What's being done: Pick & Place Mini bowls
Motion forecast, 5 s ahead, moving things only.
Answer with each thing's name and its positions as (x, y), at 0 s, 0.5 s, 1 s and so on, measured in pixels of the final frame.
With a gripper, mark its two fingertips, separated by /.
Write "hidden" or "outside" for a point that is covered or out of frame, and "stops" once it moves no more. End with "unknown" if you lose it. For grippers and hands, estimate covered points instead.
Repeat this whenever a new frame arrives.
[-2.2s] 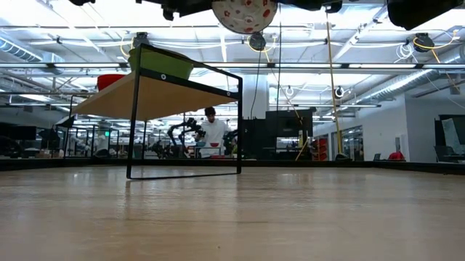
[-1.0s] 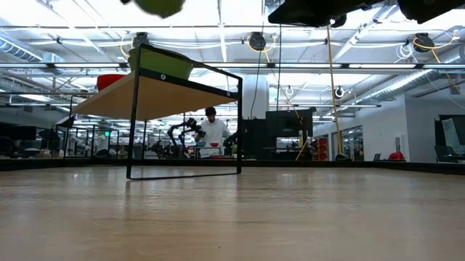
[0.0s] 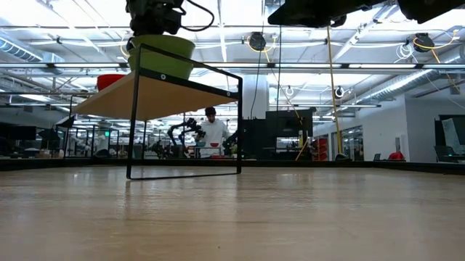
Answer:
robot's left gripper: (158, 63)/(158, 63) (149, 71)/(149, 70) (153, 72)/(154, 71) (158, 70)/(159, 69) (156, 72)/(160, 64) (163, 23)/(167, 10) outside (115, 23)/(107, 9) (118, 59)/(111, 47) (111, 57)/(98, 43) (91, 50)/(67, 37)
robot's right gripper: (270, 22)/(271, 22) (270, 22)/(271, 22) (270, 22)/(271, 22) (270, 23)/(271, 23) (269, 23)/(271, 23) (274, 22)/(275, 22) outside (312, 17)/(312, 18) (343, 50)/(343, 50) (353, 60)/(353, 60) (367, 43)/(367, 43)

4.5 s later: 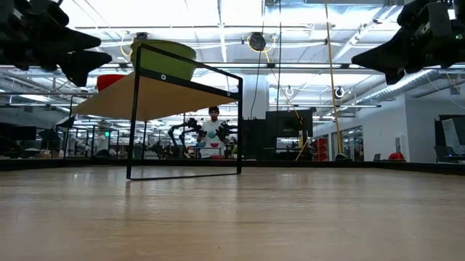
robot's left gripper: (111, 57)/(98, 43) (91, 50)/(67, 37) (79, 46)/(47, 27) stops
robot's right gripper: (353, 60)/(353, 60) (367, 43)/(367, 43) (363, 49)/(363, 49) stops

